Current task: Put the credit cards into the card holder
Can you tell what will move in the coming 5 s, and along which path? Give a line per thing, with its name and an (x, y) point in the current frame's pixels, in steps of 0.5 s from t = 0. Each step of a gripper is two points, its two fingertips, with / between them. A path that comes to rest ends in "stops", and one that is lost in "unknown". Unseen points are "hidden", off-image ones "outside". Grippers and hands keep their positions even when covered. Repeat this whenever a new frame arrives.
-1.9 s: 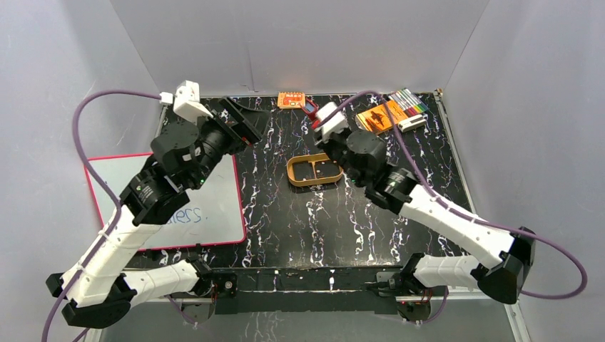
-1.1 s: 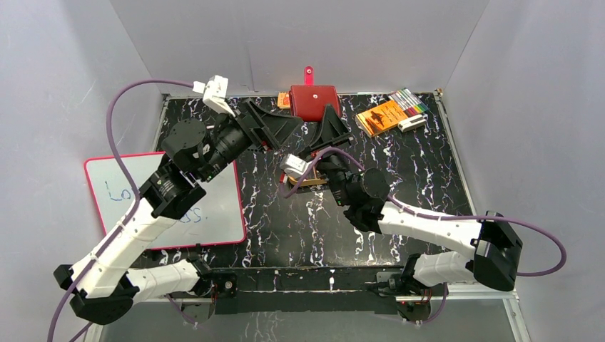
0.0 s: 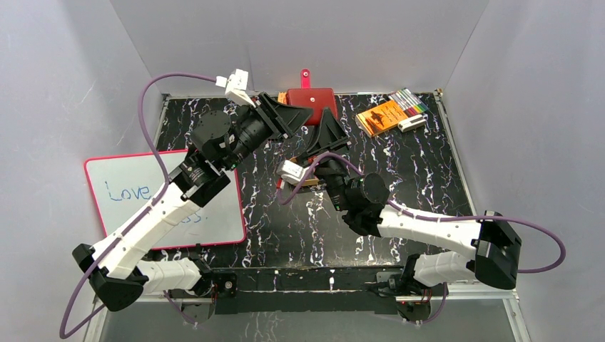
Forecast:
red card holder: (311, 105) (302, 108) (275, 132) (284, 169) (301, 184) (309, 182) (309, 174) (309, 165) (312, 158) (310, 156) (292, 162)
robot's left gripper: (305, 110)/(312, 108) (301, 112)/(305, 111) (250, 124)/(255, 125) (280, 173)/(282, 179) (291, 186)/(292, 192) (302, 182)/(303, 187) (303, 175)/(305, 184) (303, 169)/(309, 187) (311, 153)/(313, 160) (313, 154)/(315, 156) (291, 162)/(295, 164)
robot's right gripper: (319, 110)/(322, 108) (303, 131)/(321, 109) (308, 163)/(326, 138) (325, 197)/(325, 172) (327, 193)/(320, 168) (323, 185)/(317, 172) (319, 180)/(318, 180) (322, 168)/(321, 166) (323, 161)/(322, 159) (324, 163)/(322, 157) (335, 153)/(340, 147)

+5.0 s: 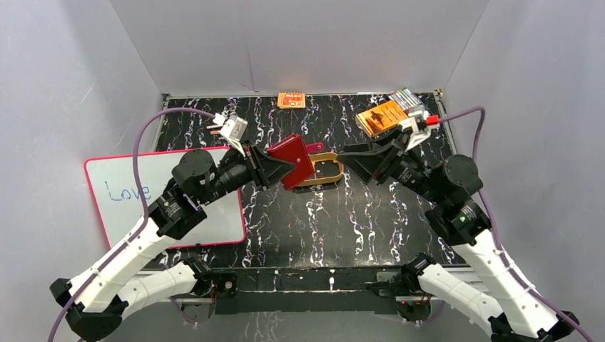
robot's right gripper: (336, 153)/(341, 146) (322, 157)/(326, 154) (321, 157)/(323, 156) (320, 157)/(320, 156) (320, 157)/(320, 157) (320, 159)/(320, 158) (318, 161)/(319, 160) (318, 161)/(318, 161) (316, 154)/(316, 154) (311, 154)/(311, 154) (308, 154)/(308, 154)

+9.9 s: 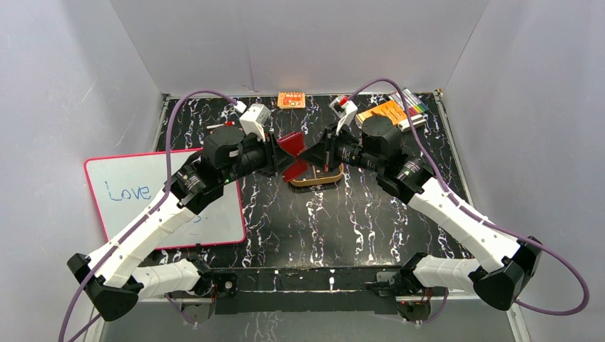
red card holder: (293, 156) (292, 155) (292, 155) (290, 155) (289, 158) (288, 158) (285, 157) (281, 156) (278, 155) stops
robot's left gripper: (293, 158)/(297, 159) (293, 157)/(297, 157) (293, 157)/(297, 157) (291, 157)/(295, 158) (289, 161)/(293, 162) (286, 158)/(291, 159) (279, 153)/(284, 155) (278, 155)/(282, 157) stops
robot's right gripper: (299, 155)/(299, 155) (297, 154)/(297, 154) (295, 154)/(295, 154) (293, 155)/(293, 155) (299, 158)/(299, 158) (305, 160)/(305, 160) (307, 164)/(316, 157) (303, 154)/(309, 147) (300, 153)/(302, 150) stops

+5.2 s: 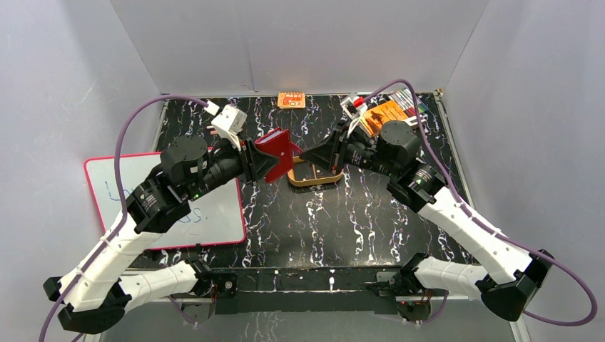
red card holder: (275, 155) (275, 155) (277, 155) (283, 154) stops
robot's left gripper: (275, 155)/(279, 158) (275, 155)/(279, 158) (275, 155)/(279, 158) (282, 153)/(287, 155) (284, 152)/(289, 155) (285, 152)/(289, 154) (285, 152)/(290, 154) (285, 152)/(289, 154) (285, 152)/(289, 155) (286, 155)/(290, 158) (287, 157)/(291, 160)

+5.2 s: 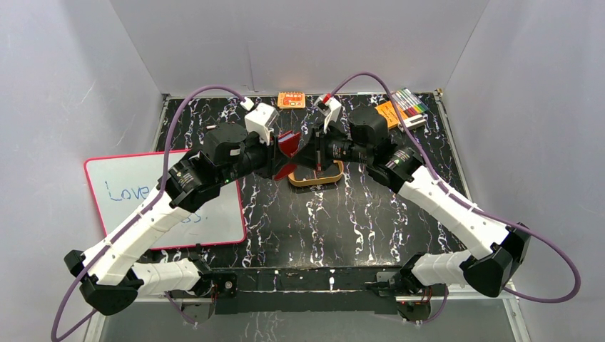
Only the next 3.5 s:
red card holder: (287, 155) (289, 161) (291, 167) (294, 175) (307, 201) (320, 230) stops
robot's left gripper: (287, 157)/(292, 160) (289, 161)/(293, 164) (291, 171)/(295, 175) (288, 171)/(292, 174) (310, 205)/(314, 207) (322, 233)/(326, 234) (295, 215)/(318, 223) (276, 179)/(304, 184)
robot's right gripper: (290, 160)/(290, 160) (291, 163)/(291, 163) (291, 174)/(291, 174) (285, 182)/(290, 175) (319, 179)/(336, 160) (324, 174)/(345, 161) (328, 171)/(351, 158) (330, 158)/(355, 155)

